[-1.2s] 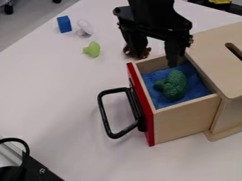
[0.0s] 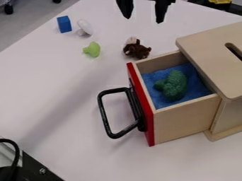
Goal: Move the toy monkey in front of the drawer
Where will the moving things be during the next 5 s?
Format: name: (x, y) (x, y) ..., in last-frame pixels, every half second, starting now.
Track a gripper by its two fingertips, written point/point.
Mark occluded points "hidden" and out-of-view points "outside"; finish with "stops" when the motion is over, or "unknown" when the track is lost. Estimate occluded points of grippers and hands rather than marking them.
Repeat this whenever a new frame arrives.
brown toy monkey: (137, 48) (137, 48) (137, 48) (137, 48) (137, 48) (137, 48) (137, 48) (132, 36) (120, 36) (101, 60) (90, 73)
black robot gripper: (128, 19)/(159, 23) (123, 25)/(152, 30) (118, 31)/(145, 36) (120, 41)/(145, 45) (127, 52)/(150, 55) (127, 52)/(144, 54) (129, 53)/(140, 54) (126, 43)/(135, 43) (114, 43)/(123, 44) (95, 69)/(104, 69) (86, 82)/(94, 82)

